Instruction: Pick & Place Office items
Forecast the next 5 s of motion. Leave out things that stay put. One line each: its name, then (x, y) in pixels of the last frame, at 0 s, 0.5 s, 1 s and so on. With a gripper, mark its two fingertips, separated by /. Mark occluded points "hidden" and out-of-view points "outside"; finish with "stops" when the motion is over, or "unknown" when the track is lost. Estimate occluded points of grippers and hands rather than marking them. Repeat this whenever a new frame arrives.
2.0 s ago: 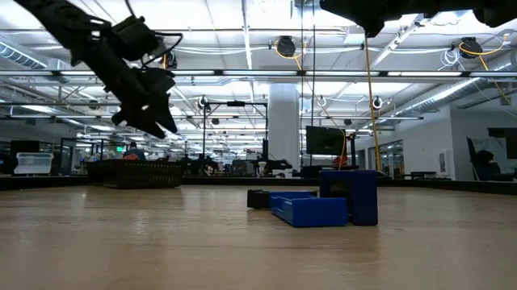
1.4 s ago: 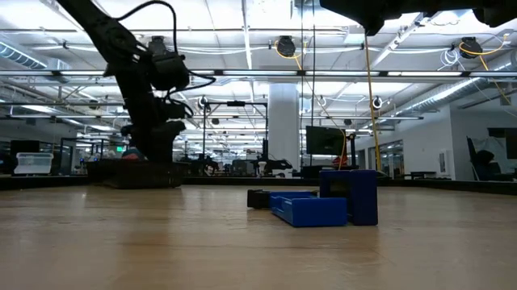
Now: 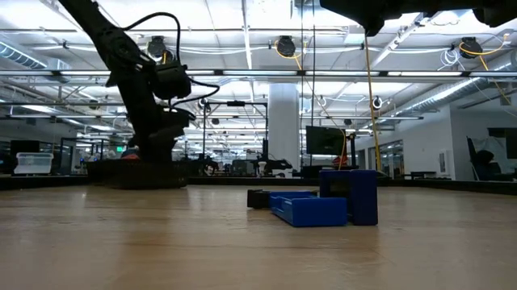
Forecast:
dark mesh basket: (147, 174) (156, 174) stops
small greenish item: hidden hidden hidden hidden hidden hidden (166, 141) (148, 144) hidden hidden hidden
robot's left gripper: (163, 180)/(168, 180) (167, 183)/(170, 184) (176, 152)/(176, 152) (164, 167)/(172, 167) (164, 186)/(173, 188) (167, 182)/(172, 183) (163, 153)/(169, 153) (136, 144)/(145, 144) (139, 148)/(154, 148) (141, 147)/(159, 145) (152, 82)/(163, 72)

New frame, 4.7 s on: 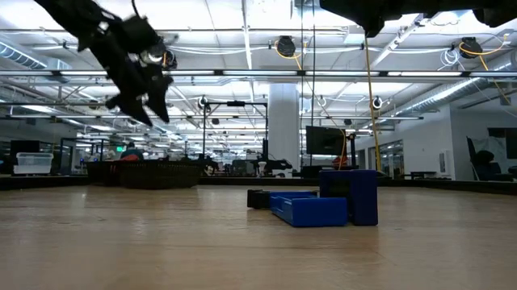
dark blue box: (348, 197) (348, 197) (342, 196) (331, 193) (319, 190) (311, 193) (312, 196) (312, 196) (309, 196) (301, 197) (297, 198)
black plastic tray: (281, 200) (281, 200) (279, 199) (275, 199) (271, 198) (261, 197) stops
robot's left gripper: (152, 127)/(168, 123) (145, 65)/(150, 48) (135, 40)/(127, 16) (139, 51)/(132, 25) (141, 59)/(136, 32) stops
robot's right gripper: outside/(321, 3) outside/(321, 11) (377, 47)/(344, 65) (375, 163)/(333, 155) (332, 172)/(304, 159) (286, 163)/(285, 153) (309, 167)/(305, 159) (318, 186)/(318, 181) (316, 196)/(317, 189) (312, 191)/(311, 184) (285, 153)/(287, 164)

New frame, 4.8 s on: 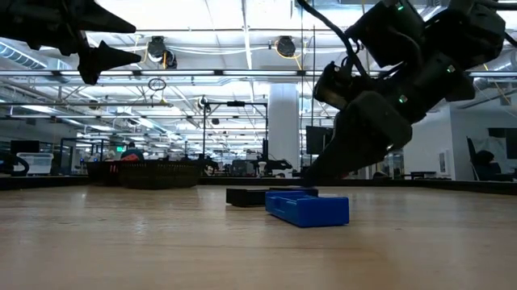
dark blue box: (296, 197) (298, 198) (299, 198) (317, 200) (332, 202) (333, 201) (320, 192) (298, 191) (296, 191) (293, 191) (290, 191)
robot's right gripper: (305, 183)/(304, 184) (291, 164)/(292, 169) (310, 189)/(308, 182) (322, 196)/(312, 191) (336, 174)/(314, 175) (345, 171)/(317, 168) (354, 213)/(324, 200) (324, 199)/(312, 190) (313, 173)/(289, 155) (309, 187)/(285, 171) (306, 184)/(289, 172)

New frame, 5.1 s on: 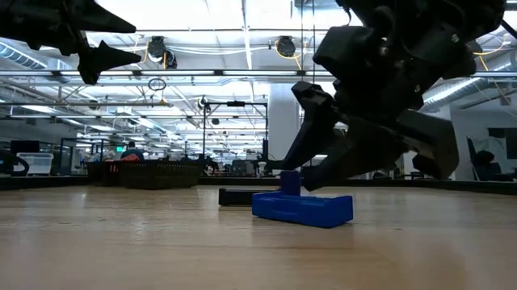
dark blue box: (290, 191) (291, 191) (293, 184) (293, 150) (277, 108) (242, 66) (234, 71) (228, 72) (224, 64) stops
robot's right gripper: (308, 186)/(289, 171) (302, 174)/(275, 155) (309, 191)/(287, 178) (311, 192)/(303, 188) (269, 77)/(267, 78) (242, 63)/(242, 64) (230, 74)/(231, 76) (226, 65)/(226, 68) (223, 59)/(222, 62) stops

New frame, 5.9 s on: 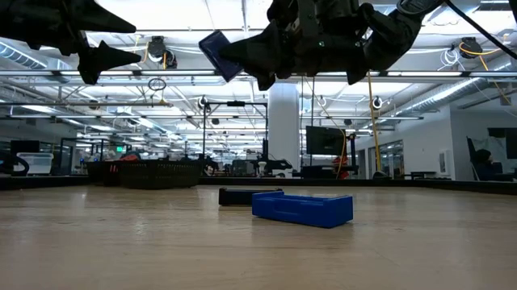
dark blue box: (221, 56) (221, 53) (221, 50) (221, 50) (221, 51) (221, 53) (223, 57) (226, 62) (231, 75) stops
robot's left gripper: (141, 59)/(136, 31) (141, 59)/(136, 31) (141, 59)/(136, 31) (141, 59)/(136, 31) (141, 59)/(136, 31) (141, 59)/(136, 31) (141, 59)/(136, 31) (141, 59)/(136, 31) (145, 62)/(144, 40) (196, 66)/(200, 52) (230, 72)/(237, 61)
robot's right gripper: (222, 49)/(221, 53) (221, 44)/(220, 47) (221, 44)/(220, 47) (221, 45)/(220, 49) (221, 45)/(220, 49) (221, 47)/(220, 50) (221, 48)/(220, 51) (225, 57)/(225, 60) (230, 72)/(230, 75) (229, 69)/(229, 71) (229, 68)/(229, 70)

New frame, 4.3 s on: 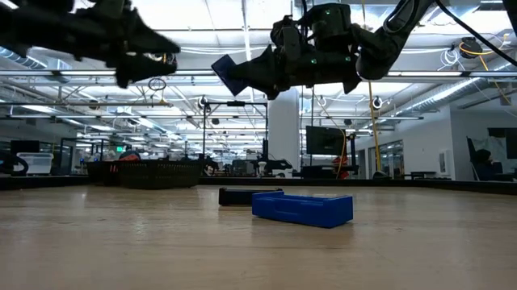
dark blue box: (231, 75) (231, 73) (231, 75) (211, 72) (176, 79) (155, 130) hidden hidden hidden hidden hidden
robot's left gripper: (177, 68)/(180, 49) (219, 70)/(226, 59) (233, 71)/(238, 61) (231, 54)/(232, 51) (183, 71)/(185, 69) (160, 127)/(164, 127) (155, 149)/(164, 149) (192, 127)/(199, 118) (202, 166)/(208, 163) (186, 173)/(187, 172) (199, 130)/(200, 129)
robot's right gripper: (229, 70)/(229, 73) (229, 68)/(229, 70) (229, 70)/(229, 72) (228, 65)/(228, 70) (232, 63)/(232, 77) (232, 64)/(232, 78) (232, 64)/(232, 78) (232, 65)/(232, 78) (231, 64)/(232, 78) (231, 64)/(232, 78) (232, 74)/(232, 87)

